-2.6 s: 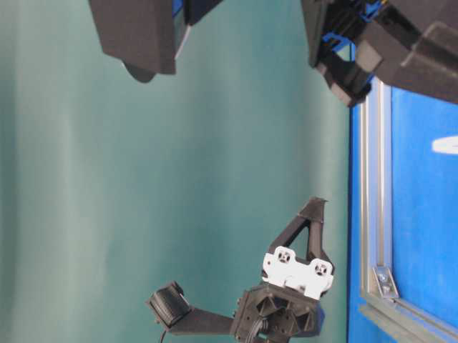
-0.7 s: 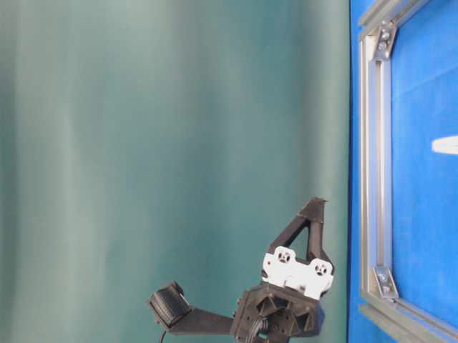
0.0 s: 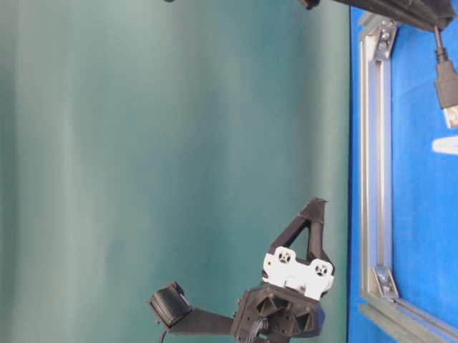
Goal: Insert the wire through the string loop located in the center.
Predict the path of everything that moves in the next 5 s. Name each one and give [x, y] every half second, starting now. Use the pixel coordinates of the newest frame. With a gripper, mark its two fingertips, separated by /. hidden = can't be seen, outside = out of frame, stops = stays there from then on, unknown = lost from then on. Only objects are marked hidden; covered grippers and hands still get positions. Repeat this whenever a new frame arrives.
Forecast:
black USB cable: [446, 84] [446, 84] [446, 84] [446, 84] [448, 92] [453, 120] [454, 149] [452, 154] stops
left gripper: [326, 200]/[321, 199] [326, 200]/[321, 199] [326, 200]/[321, 199] [326, 200]/[321, 199] [326, 200]/[321, 199] [326, 200]/[321, 199] [326, 200]/[321, 199] [336, 198]/[330, 197] [361, 193]/[355, 191] [397, 196]/[387, 192] [414, 200]/[399, 193]
right gripper: [448, 23]/[437, 29] [448, 23]/[437, 29] [448, 23]/[437, 29] [448, 23]/[437, 29] [451, 33]/[440, 40] [456, 75]/[448, 82] [457, 122]/[452, 128] [457, 127]/[449, 133] stops

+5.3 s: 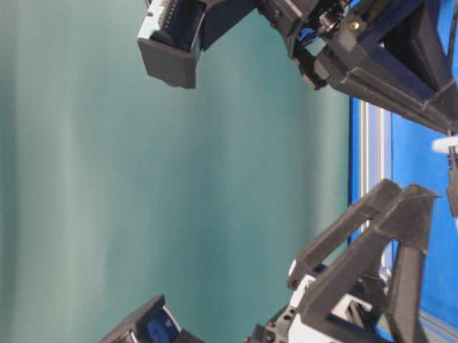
black USB cable: [452, 154] [453, 154] [453, 154] [453, 154] [453, 154] [453, 154] [455, 154] [457, 155] [457, 156] [445, 176] [430, 220]
left gripper: [434, 194]/[398, 186] [457, 207]/[456, 191] [457, 204]/[457, 187] [457, 204]/[457, 187] [457, 204]/[457, 187] [457, 204]/[457, 187] [457, 194]/[457, 187] [457, 190]/[457, 186] [457, 190]/[457, 186] [454, 234]/[448, 230] outside
right gripper: [457, 127]/[449, 133] [457, 127]/[449, 133] [457, 127]/[449, 133] [457, 127]/[449, 133] [457, 127]/[449, 133] [457, 127]/[449, 133] [457, 126]/[452, 132] [457, 119]/[449, 133] [457, 109]/[443, 134] [457, 104]/[441, 134] [457, 104]/[443, 134]

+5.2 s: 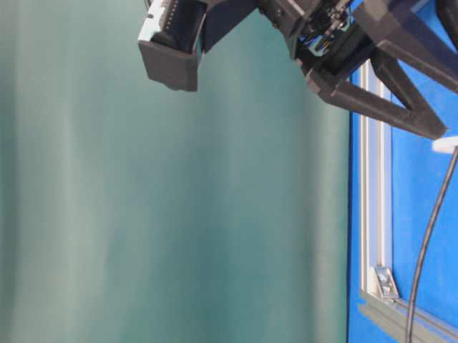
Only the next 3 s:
black USB cable: [426, 242] [443, 289] hidden hidden hidden hidden hidden
right gripper: [457, 104]/[444, 134] [457, 110]/[440, 139] [457, 108]/[442, 138] [439, 102]/[421, 133] [409, 96]/[384, 128] [378, 91]/[346, 123] [367, 88]/[333, 120]

